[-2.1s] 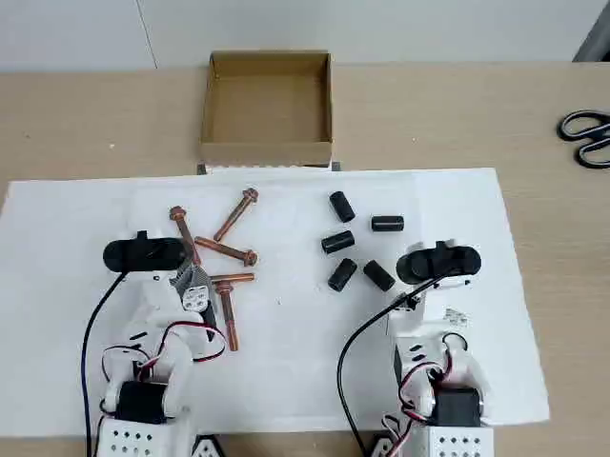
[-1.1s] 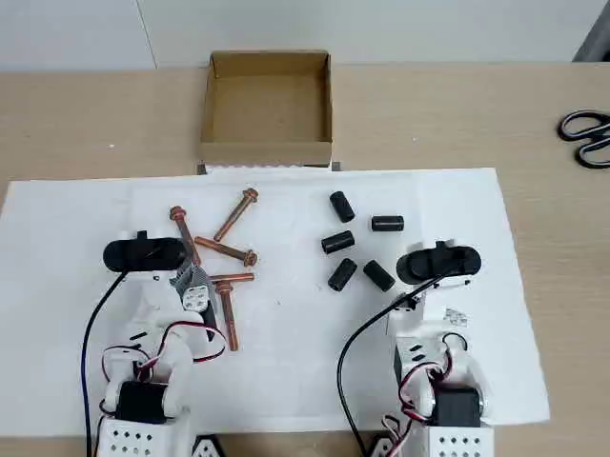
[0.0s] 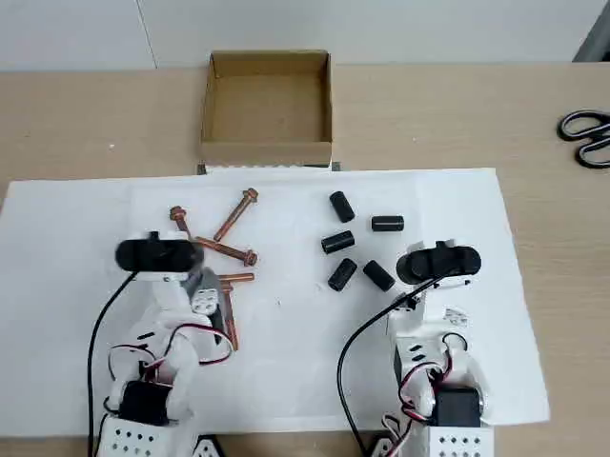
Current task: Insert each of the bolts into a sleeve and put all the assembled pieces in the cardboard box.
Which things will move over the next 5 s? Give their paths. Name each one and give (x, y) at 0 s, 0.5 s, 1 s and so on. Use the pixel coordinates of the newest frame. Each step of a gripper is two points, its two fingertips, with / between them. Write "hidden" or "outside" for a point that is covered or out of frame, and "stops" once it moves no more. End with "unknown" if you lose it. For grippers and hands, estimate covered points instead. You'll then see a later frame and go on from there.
black sleeve: (378, 275) (378, 275) (378, 275) (378, 275) (378, 275) (378, 275) (379, 275) (380, 274) (380, 273) (399, 269) (440, 278)
left gripper: (196, 264)/(205, 265) (206, 249)/(215, 250) (195, 247)/(204, 248) (184, 244)/(194, 245) (175, 243)/(186, 244) (166, 249)/(186, 249) (141, 256)/(164, 253) (141, 256)/(164, 253) (141, 256)/(164, 253) (157, 248)/(179, 247) (177, 233)/(198, 234)
right gripper: (409, 268)/(417, 267) (416, 265)/(425, 263) (410, 260)/(421, 257) (405, 254)/(418, 252) (395, 254)/(410, 249) (370, 271)/(392, 258) (365, 277)/(389, 261) (368, 277)/(389, 263) (368, 277)/(387, 265) (389, 271)/(407, 263) (430, 278)/(448, 274)

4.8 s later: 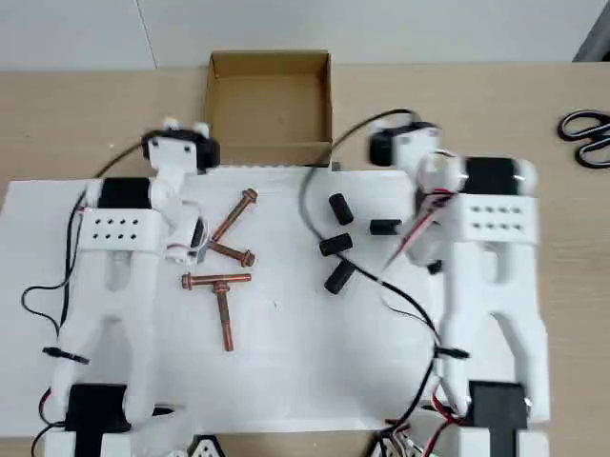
copper bolt: hidden hidden (184, 234) (184, 234) (184, 234) (184, 234) (176, 234) (167, 195) (164, 176) (178, 196) (226, 233)
black sleeve: (431, 263) (453, 301) (468, 326) (471, 328) (471, 328) (471, 328) (471, 328) hidden (442, 277) (401, 276) (327, 298)
left gripper: (180, 236)/(201, 237) (172, 229)/(195, 228) (167, 225)/(193, 223) (159, 223)/(187, 220) (163, 224)/(191, 222) (168, 226)/(192, 224) (168, 224)/(183, 223) (161, 179)/(175, 179) (153, 162)/(172, 161) (155, 178)/(175, 172) (200, 218)/(222, 209)
right gripper: (421, 264)/(439, 258) (443, 298)/(462, 297) (458, 321)/(478, 323) (461, 324)/(480, 326) (461, 324)/(480, 326) (461, 324)/(480, 326) (461, 324)/(480, 326) (463, 297)/(484, 299) (444, 281)/(467, 279) (389, 276)/(413, 269) (315, 302)/(338, 290)

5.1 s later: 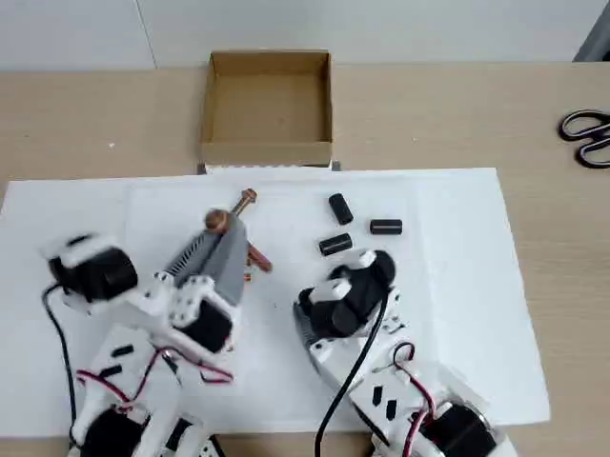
copper bolt: (237, 241) (255, 252) (271, 264) (272, 264) (274, 267) (279, 274) (284, 292) (290, 299) (308, 292) (329, 281) (350, 270)
black sleeve: (313, 304) (295, 311) (303, 300) (304, 299) (303, 296) (297, 300) (295, 303) hidden hidden hidden hidden
left gripper: (211, 227)/(234, 217) (229, 239)/(254, 231) (245, 248)/(271, 242) (246, 248)/(272, 243) (250, 250)/(275, 245) (257, 257)/(281, 252) (263, 273)/(287, 271) (267, 279)/(295, 281) (241, 271)/(265, 273) (208, 260)/(225, 261) (175, 248)/(186, 248)
right gripper: (299, 308)/(323, 295) (282, 316)/(306, 301) (291, 306)/(314, 290) (292, 305)/(315, 289) (290, 302)/(314, 287) (285, 307)/(307, 289) (284, 308)/(305, 289) (284, 308)/(305, 289) (299, 295)/(321, 280) (317, 279)/(340, 267) (335, 263)/(359, 255)

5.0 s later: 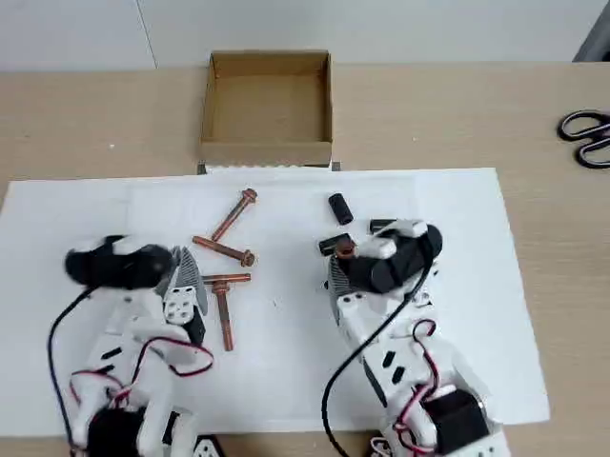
copper bolt: (350, 270) (331, 206) (319, 159) (309, 123) (304, 102) hidden hidden hidden hidden (314, 120) (314, 120)
left gripper: (175, 248)/(186, 248) (182, 258)/(191, 259) (184, 262)/(194, 263) stops
right gripper: (335, 263)/(359, 255) (315, 200)/(339, 193) (304, 157)/(326, 150) (299, 126)/(318, 120) (297, 111)/(316, 106) (300, 120)/(321, 115) (304, 137)/(328, 132) (314, 185)/(340, 180) (320, 213)/(346, 206) (322, 219)/(347, 209) (325, 216)/(345, 209)

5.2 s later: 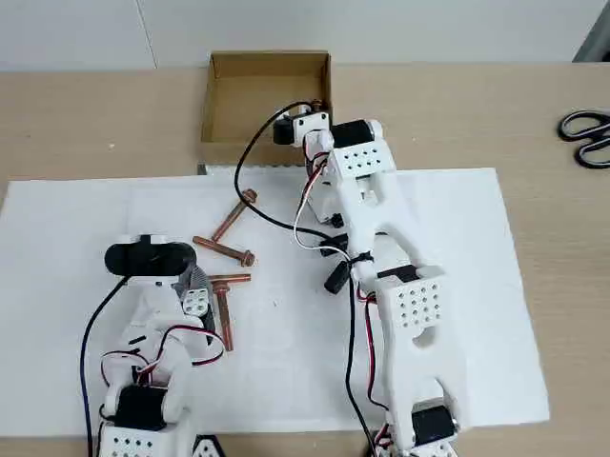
copper bolt: (235, 214) (235, 214) (235, 214) (235, 214) (235, 214) (235, 214) (235, 214) (234, 212) (232, 198) (230, 185) (186, 185)
black sleeve: (335, 212) hidden hidden hidden hidden hidden hidden hidden hidden (463, 279) (459, 289)
left gripper: (185, 264)/(194, 265) (184, 259)/(194, 260) (183, 253)/(194, 256) (198, 224)/(213, 229) (212, 195)/(231, 202) (226, 195)/(248, 203) (229, 201)/(249, 210) (231, 201)/(247, 210) (230, 186)/(244, 194) (230, 171)/(241, 178) (200, 146)/(215, 152)
right gripper: (326, 215)/(344, 209) (338, 210)/(358, 205) (351, 206)/(372, 200) (391, 243)/(413, 240) (432, 279)/(454, 279) (448, 294)/(471, 295) (448, 294)/(471, 295) (448, 293)/(471, 294) (450, 287)/(473, 288) (452, 282)/(475, 283) (446, 289)/(471, 288)

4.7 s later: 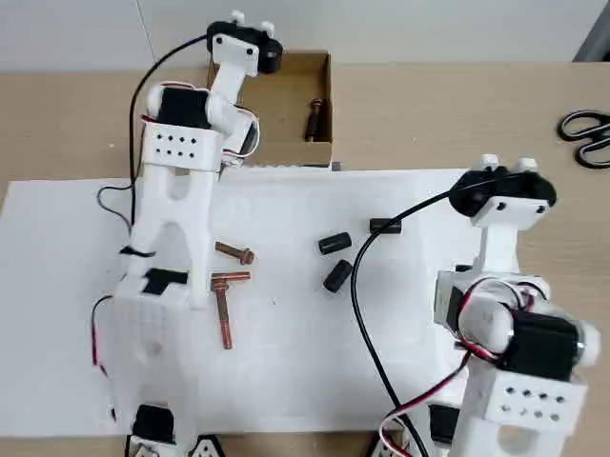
copper bolt: hidden (186, 185) (172, 202) (180, 230) (218, 247) (248, 259) (256, 263) (261, 266) (268, 271) (278, 293) (289, 317)
black sleeve: (464, 276) (456, 297) hidden (361, 270) (320, 285) (299, 300) (294, 305) (293, 306) (292, 306) (291, 307) hidden
left gripper: (223, 148)/(236, 153) (184, 146)/(200, 150) (155, 187)/(177, 183) (155, 218)/(177, 210) (189, 233)/(214, 224) (223, 244)/(248, 236) (232, 248)/(257, 241) (238, 251)/(263, 244) (245, 255)/(270, 248) (255, 275)/(281, 273) (263, 292)/(291, 306)
right gripper: (453, 279)/(476, 280) (441, 296)/(468, 294) (419, 278)/(445, 272) (360, 276)/(385, 265) (307, 293)/(332, 277) (288, 309)/(311, 292) (284, 314)/(305, 295) (283, 315)/(305, 296) (282, 316)/(304, 297) (283, 319)/(304, 300) (285, 321)/(306, 302)

